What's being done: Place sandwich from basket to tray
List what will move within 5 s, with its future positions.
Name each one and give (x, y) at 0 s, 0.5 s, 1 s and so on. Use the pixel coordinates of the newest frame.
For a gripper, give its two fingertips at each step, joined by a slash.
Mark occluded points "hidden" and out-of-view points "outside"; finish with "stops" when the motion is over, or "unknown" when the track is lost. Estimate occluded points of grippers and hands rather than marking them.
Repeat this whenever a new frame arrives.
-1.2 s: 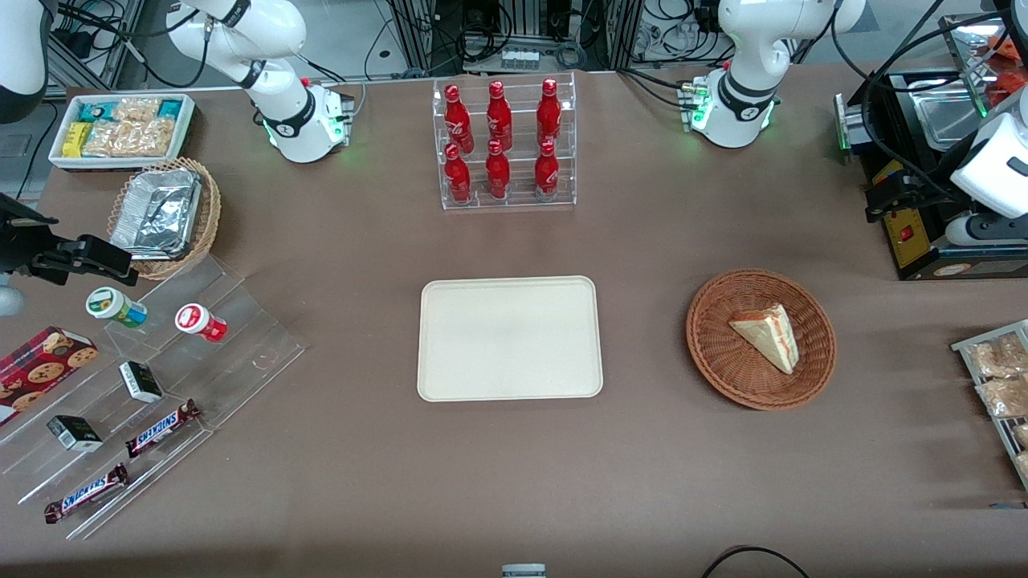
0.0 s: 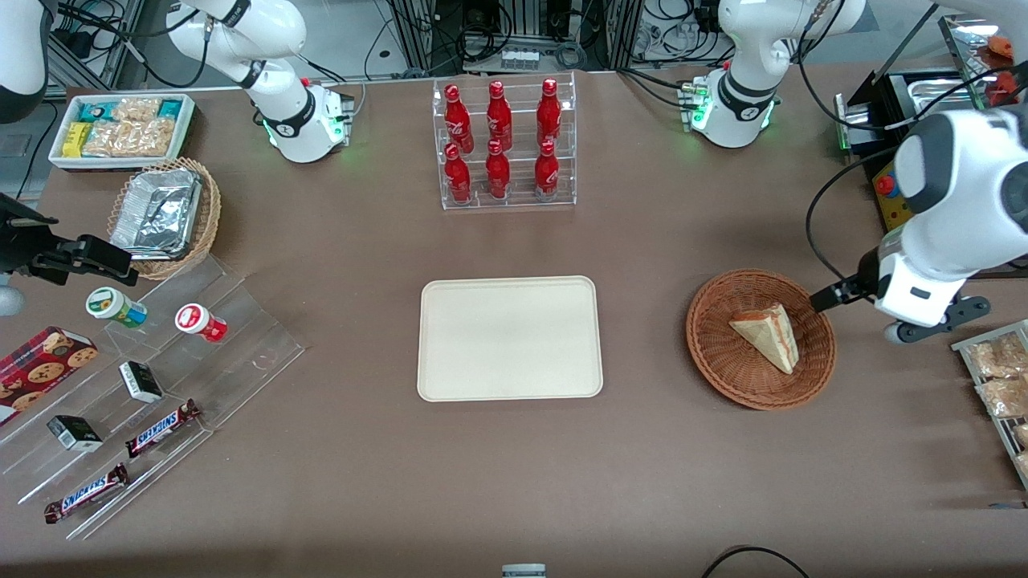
triangular sandwich: (771, 336) (771, 336) (771, 336) (772, 338) (777, 339) (758, 328) (698, 319) (599, 326) (543, 334) (523, 336) (509, 337)
gripper: (817, 307)/(866, 287) (785, 327)/(821, 303) (765, 331)/(799, 307) (755, 332)/(785, 311) (774, 336)/(785, 328) (776, 309)/(783, 304) (698, 298)/(706, 295) (586, 298)/(594, 296) (533, 311)/(541, 310) (512, 316)/(519, 316) (501, 322)/(511, 322)

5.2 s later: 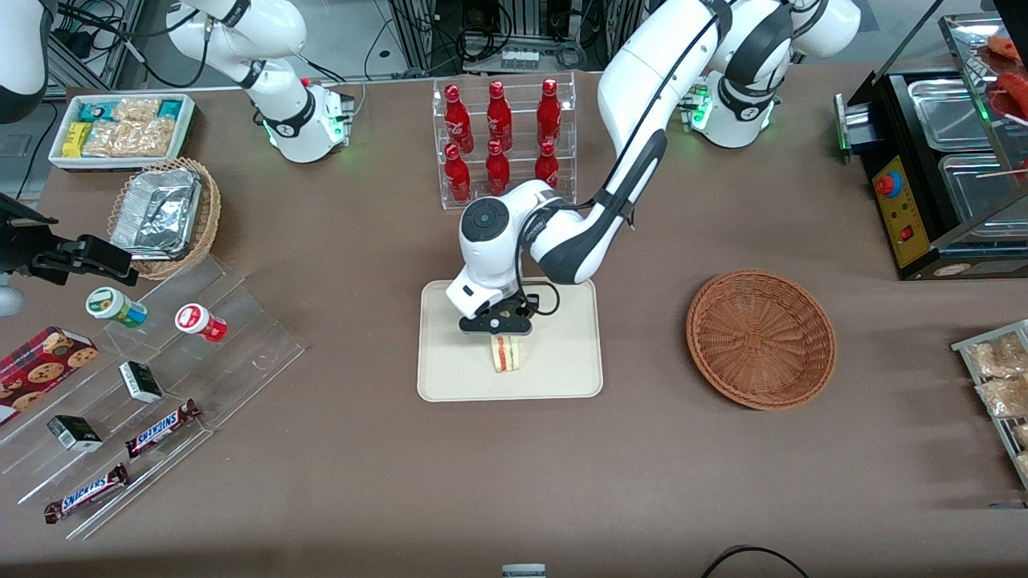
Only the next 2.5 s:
gripper: (495, 323)/(517, 323) (499, 318)/(546, 314) (597, 303)/(652, 287) (762, 238)/(828, 224) (833, 207)/(901, 200) (871, 180)/(941, 176)

